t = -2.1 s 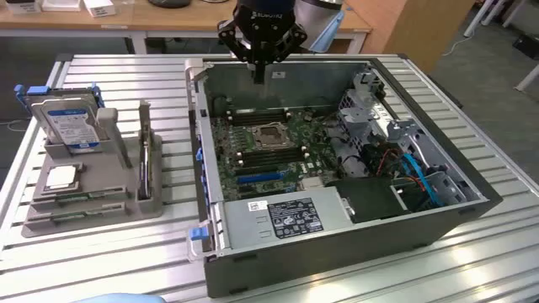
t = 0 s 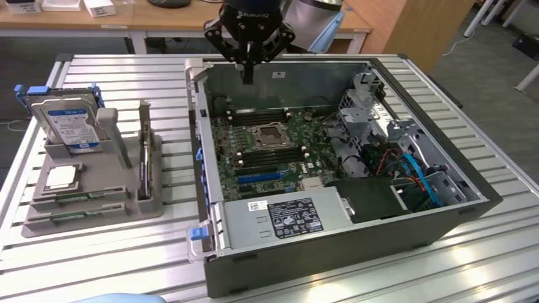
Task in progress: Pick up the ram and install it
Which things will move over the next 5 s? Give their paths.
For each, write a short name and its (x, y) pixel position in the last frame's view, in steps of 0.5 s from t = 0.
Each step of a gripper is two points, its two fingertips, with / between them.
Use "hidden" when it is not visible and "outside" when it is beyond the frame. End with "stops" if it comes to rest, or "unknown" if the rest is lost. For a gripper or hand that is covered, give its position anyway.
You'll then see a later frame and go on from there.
gripper: (247, 81)/(247, 81) (237, 81)/(237, 81) (226, 82)/(226, 82) (214, 82)/(214, 82) (204, 82)/(204, 82) (191, 83)/(191, 83) (177, 83)/(177, 83) (161, 84)/(161, 84) (145, 84)/(145, 84) (128, 85)/(128, 85) (111, 86)/(111, 86)

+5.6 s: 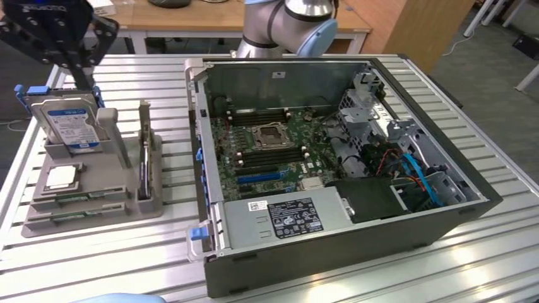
gripper: (90, 86)/(89, 86) (73, 87)/(73, 87) (58, 87)/(58, 87) (44, 88)/(44, 88) (43, 88)/(42, 88) (43, 89)/(43, 89) (46, 94)/(46, 94) (48, 99)/(48, 99) (51, 104)/(51, 104) (54, 109)/(54, 109) (56, 114)/(56, 114)

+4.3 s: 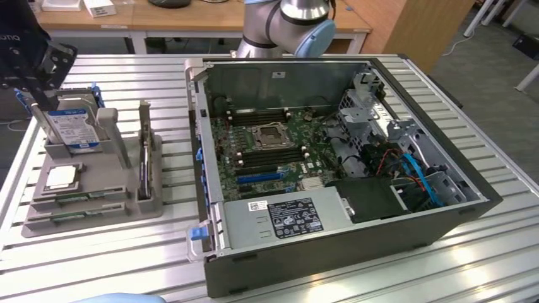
gripper: (53, 107)/(52, 107) (55, 112)/(55, 112) (58, 116)/(57, 116) (60, 121)/(60, 121) (62, 124)/(62, 124) (62, 124)/(62, 124) (62, 124)/(62, 124) (64, 124)/(59, 124) stops

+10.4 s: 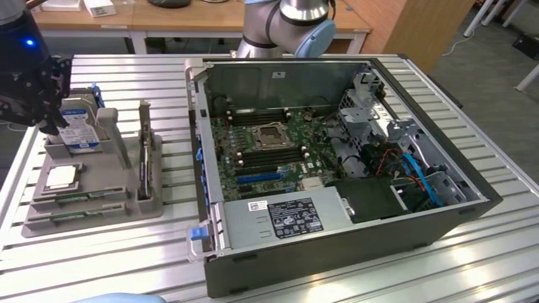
gripper: (60, 126)/(53, 132) (59, 127)/(53, 133) (58, 127)/(54, 134) (58, 128)/(54, 134) (58, 128)/(54, 135) (57, 131)/(53, 137) (55, 135)/(52, 142) (54, 140)/(50, 147) (52, 146)/(48, 153) (51, 149)/(48, 156) (52, 150)/(48, 158)

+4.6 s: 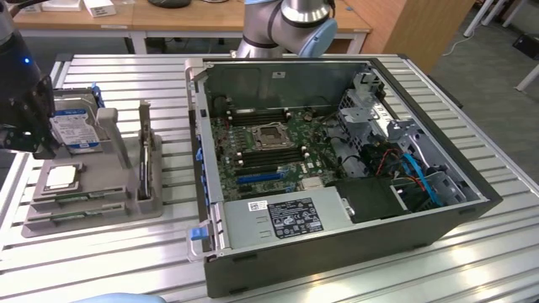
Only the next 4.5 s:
gripper: (51, 149)/(48, 157) (52, 151)/(48, 158) (53, 152)/(50, 159) (53, 152)/(50, 160) (55, 157)/(52, 164) (58, 161)/(55, 168) (60, 165)/(58, 172) (62, 169)/(60, 176) (64, 173)/(62, 180) (66, 178)/(64, 185)

